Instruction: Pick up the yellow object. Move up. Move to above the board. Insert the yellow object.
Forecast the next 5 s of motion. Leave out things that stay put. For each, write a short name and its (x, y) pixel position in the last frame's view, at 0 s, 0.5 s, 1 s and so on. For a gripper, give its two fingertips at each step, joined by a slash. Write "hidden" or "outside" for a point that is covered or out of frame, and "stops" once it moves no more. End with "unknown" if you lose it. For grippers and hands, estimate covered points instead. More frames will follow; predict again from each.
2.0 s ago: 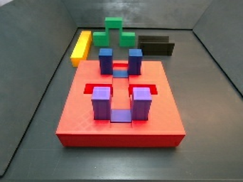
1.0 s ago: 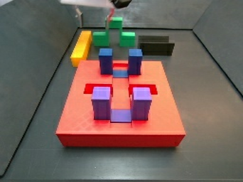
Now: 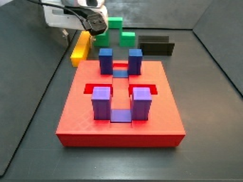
yellow bar: (82, 48) (82, 48) (82, 48) (82, 48) (80, 48) (76, 47) (74, 45) (74, 40) (74, 38) hidden hidden
gripper: (91, 47)/(69, 44) (90, 48)/(69, 46) (89, 50)/(68, 47) (89, 50)/(68, 48) (85, 49)/(72, 48) (83, 48)/(73, 47) (80, 47)/(71, 46) (82, 47)/(73, 46) (80, 33)/(69, 33) outside outside

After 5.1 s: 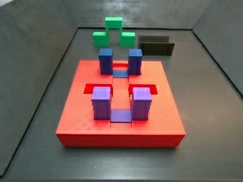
yellow bar: hidden hidden hidden hidden (131, 52) (123, 61) (130, 68) (133, 69) (130, 67) (127, 66) (124, 66)
gripper: outside outside outside outside (141, 39)/(121, 37) (129, 59)/(111, 57) (134, 62)/(116, 61) (139, 63)/(121, 63) (136, 61)/(117, 60) (129, 62)/(111, 60) (130, 61)/(112, 59)

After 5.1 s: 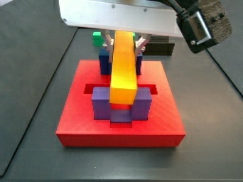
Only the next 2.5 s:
yellow bar: (124, 66) (123, 72) (121, 79) (122, 83) (122, 85) (122, 91)
gripper: (131, 61)/(113, 59) (129, 66)/(112, 64) (127, 73)/(110, 71) (128, 77)/(111, 75) (128, 79)/(112, 78) (128, 87)/(113, 85)

